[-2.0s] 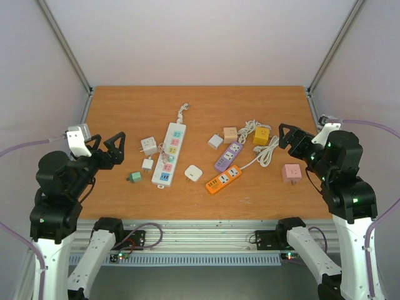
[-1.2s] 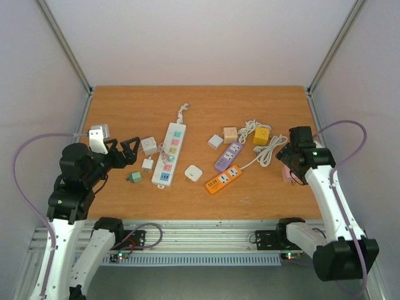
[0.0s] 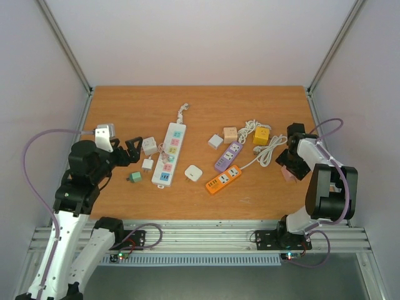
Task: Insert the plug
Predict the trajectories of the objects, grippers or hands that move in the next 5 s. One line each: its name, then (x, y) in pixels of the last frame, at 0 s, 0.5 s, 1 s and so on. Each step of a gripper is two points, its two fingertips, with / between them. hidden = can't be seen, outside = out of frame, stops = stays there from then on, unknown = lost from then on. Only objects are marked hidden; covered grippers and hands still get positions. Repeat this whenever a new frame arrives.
pink cube plug: (291, 172) (274, 164) (237, 150) (205, 133) (182, 121) (179, 126) (182, 135) (183, 141) (182, 146) (181, 144) (177, 130)
robot's left gripper: (119, 139)/(142, 139) (126, 138)/(147, 138) (152, 143)/(167, 143) (166, 137)/(173, 127) (173, 127)/(169, 110) (175, 123)/(172, 112) (178, 132)/(180, 123) (178, 147)/(182, 141) (177, 149)/(182, 143) (147, 143)/(164, 135) (112, 147)/(136, 139)
robot's right gripper: (282, 168)/(300, 174) (268, 158)/(285, 163) (227, 148)/(242, 149) (199, 135)/(209, 132) (180, 125)/(188, 121) (175, 122)/(183, 119) (185, 136)/(198, 118) (186, 158)/(188, 131) (181, 160)/(179, 142) (182, 153)/(180, 137) (172, 136)/(172, 122)

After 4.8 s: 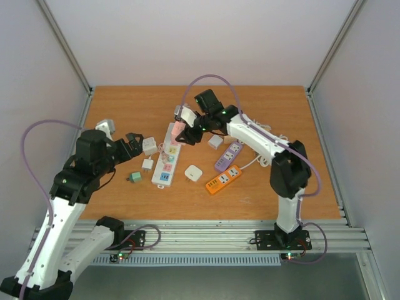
pink cube plug: (179, 133) (174, 125) (174, 125) (175, 127) (176, 127) (176, 128) (187, 131) (191, 132) (194, 132) stops
long white power strip: (169, 155) (169, 155) (169, 155) (169, 155) (169, 155) (168, 156) (174, 158) (176, 157) (177, 155) (178, 153) (177, 151)
small white charger with pink cable: (148, 164) (148, 164) (148, 164) (148, 164) (148, 164) (148, 164) (149, 165) (148, 164) (147, 162) (145, 159) (143, 156)
robot's left gripper: (121, 144)/(142, 136) (108, 150)/(133, 143) (110, 150)/(135, 144) stops
robot's right gripper: (178, 142)/(178, 127) (171, 132)/(171, 119) (174, 135)/(174, 123) (175, 135)/(175, 122) (175, 135)/(175, 122) (176, 136)/(176, 124) (186, 139)/(188, 127) (192, 140)/(198, 129) stops

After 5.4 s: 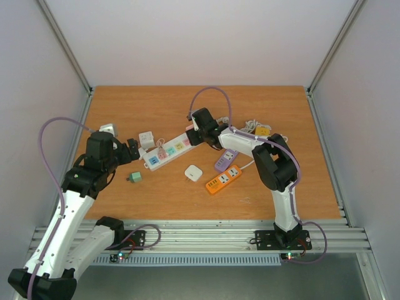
white cube plug: (146, 140) (146, 140) (146, 140) (146, 140) (146, 140) (146, 140) (146, 140) (146, 140) (144, 140) (143, 135) (156, 134)
robot's left gripper: (112, 148)/(136, 142) (112, 148)/(137, 142) (112, 148)/(136, 142) (112, 148)/(136, 142) (117, 150)/(141, 144) (129, 148)/(150, 140) (136, 136)/(152, 128) (138, 139)/(153, 133) (137, 141)/(150, 137) (130, 139)/(144, 135) (150, 133)/(161, 126)
robot's right gripper: (191, 140)/(200, 130) (192, 141)/(202, 130) (192, 140)/(204, 127) (191, 138)/(199, 128) (192, 139)/(201, 130) (187, 131)/(200, 118) (200, 134)/(213, 125) (199, 142)/(208, 136) (197, 145)/(206, 140) (197, 146)/(205, 140) (200, 145)/(210, 137)

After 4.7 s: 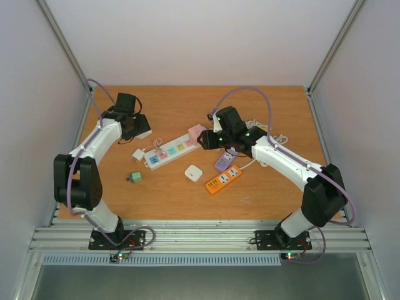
white cube plug: (143, 131) (167, 137) (182, 147) (182, 149) (183, 146) (185, 139) (185, 139) (183, 142) (182, 147) hidden hidden
robot's left gripper: (135, 132)/(148, 126) (163, 141)/(173, 134) (178, 149)/(185, 146) (179, 152)/(185, 150) (174, 153)/(184, 147) (176, 149)/(182, 141) (173, 146)/(180, 137) (176, 145)/(180, 138) (173, 148)/(179, 144) (172, 150)/(180, 147) (152, 145)/(166, 136)
robot's right gripper: (198, 143)/(206, 137) (196, 153)/(207, 139) (194, 164)/(199, 140) (184, 163)/(184, 142) (180, 159)/(182, 142) (181, 151)/(186, 135) (180, 151)/(186, 135) (181, 152)/(186, 137) (178, 154)/(184, 136) (177, 157)/(182, 142) (178, 154)/(184, 141)

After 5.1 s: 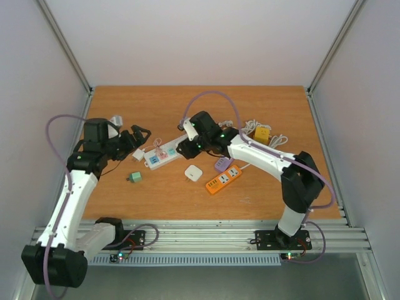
pink cube plug: hidden hidden (197, 135) (197, 135) (197, 135) (197, 135) (199, 135) (202, 135) (205, 136) stops
long white power strip: (178, 150) (178, 150) (178, 150) (178, 150) (178, 150) (178, 150) (180, 150) (183, 151) (186, 152) stops
robot's left gripper: (136, 144)/(151, 133) (112, 146)/(134, 136) (111, 147)/(133, 139) (111, 148)/(133, 139) (110, 148)/(133, 139) (110, 148)/(133, 140) (110, 148)/(133, 140) (110, 148)/(132, 140) (109, 149)/(132, 140) (112, 148)/(134, 140) (114, 149)/(135, 141)
robot's right gripper: (179, 153)/(185, 141) (174, 143)/(182, 132) (177, 144)/(186, 135) (175, 145)/(184, 137) (174, 146)/(183, 137) (176, 148)/(184, 138) (176, 148)/(184, 139) (181, 148)/(189, 139) (182, 147)/(193, 133) (223, 129)/(240, 121) (222, 138)/(237, 130)

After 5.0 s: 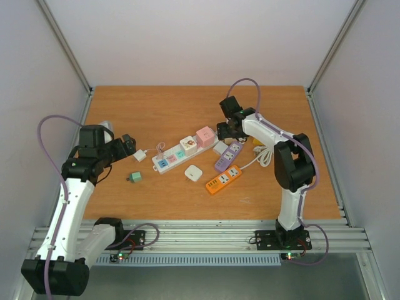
beige cube plug: (230, 135) (230, 135) (222, 130) (192, 140) (177, 147) (180, 142) (178, 146) (177, 148) (178, 148) (178, 148) (177, 161)
robot's left gripper: (114, 149)/(135, 141) (115, 149)/(135, 141) (133, 143)/(150, 139) (166, 146)/(173, 143) (176, 142)/(173, 135) (179, 137)/(176, 131) (173, 141)/(177, 137) (172, 147)/(177, 143) (171, 147)/(176, 142) (158, 152)/(170, 141) (124, 149)/(144, 141)
robot's right gripper: (222, 138)/(237, 129) (225, 138)/(235, 132) (222, 129)/(234, 123) (190, 152)/(197, 145) (180, 151)/(185, 146) (183, 145)/(188, 140) (186, 156)/(198, 143) (175, 161)/(189, 145) (170, 161)/(182, 149) (172, 160)/(182, 149) (174, 170)/(183, 159)

